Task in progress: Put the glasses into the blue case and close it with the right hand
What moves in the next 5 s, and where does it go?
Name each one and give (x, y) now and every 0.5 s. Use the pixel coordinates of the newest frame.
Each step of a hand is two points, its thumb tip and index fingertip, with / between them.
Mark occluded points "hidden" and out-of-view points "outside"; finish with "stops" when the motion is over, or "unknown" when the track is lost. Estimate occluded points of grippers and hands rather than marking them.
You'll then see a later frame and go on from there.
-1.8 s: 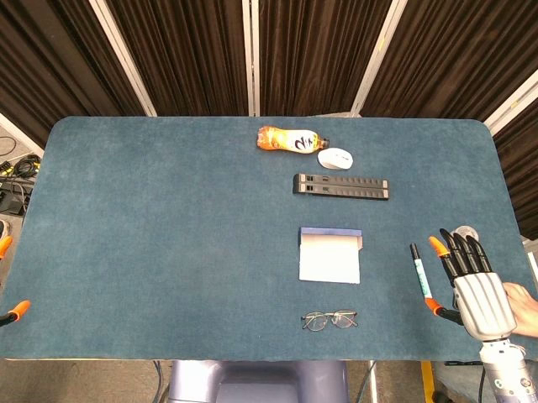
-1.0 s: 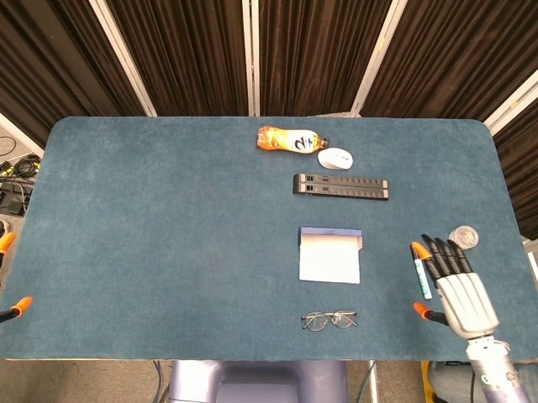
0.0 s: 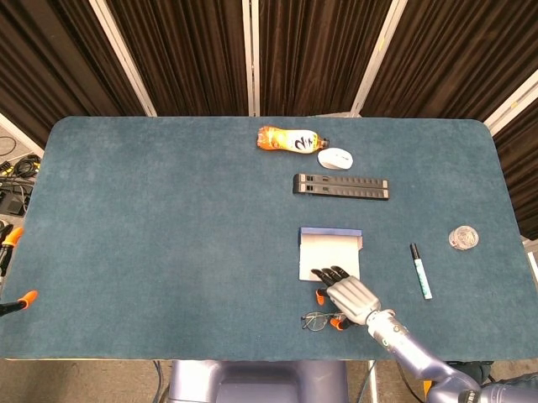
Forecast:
thin-framed glasses: (330, 320) (330, 320) (331, 320) (328, 304) (327, 274) (329, 248) (330, 246) (330, 246) (331, 244) (333, 241) (336, 239)
right robot hand: (332, 321)/(321, 303) (332, 323)/(324, 309) (332, 321)/(328, 314) (328, 304)/(327, 301) (327, 275)/(326, 271) (327, 249)/(326, 245) (330, 249)/(328, 238) (326, 255)/(316, 218) (320, 255)/(307, 205) (319, 250)/(307, 200) (326, 250)/(312, 200)

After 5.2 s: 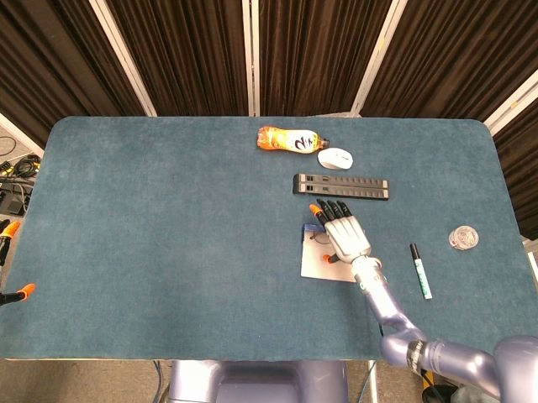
thin-framed glasses: (336, 239) (336, 239) (336, 239) (336, 239) (336, 239) (338, 235) (339, 228) (339, 233) (339, 251) (338, 263) hidden
blue glasses case: (333, 253) (333, 253) (333, 253) (333, 253) (333, 252) (335, 247) (335, 237) (336, 241) (337, 255) (336, 266) (335, 269)
right robot hand: (324, 257)/(310, 206) (323, 280)/(306, 237) (323, 283)/(306, 243) (323, 281)/(309, 245) (324, 280)/(312, 248) (328, 275)/(319, 247) (330, 259)/(322, 240) (336, 260)/(328, 241) (345, 268)/(339, 256) (342, 272)/(336, 265) (335, 273)/(330, 266)

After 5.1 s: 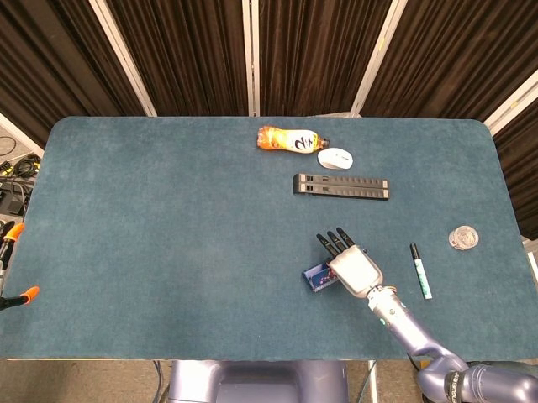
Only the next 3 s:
right robot hand: (335, 273)/(329, 266) (335, 272)/(310, 230) (347, 285)/(317, 241) (345, 285)/(316, 249) (341, 282)/(319, 258) (347, 282)/(318, 243) (365, 276)/(340, 227)

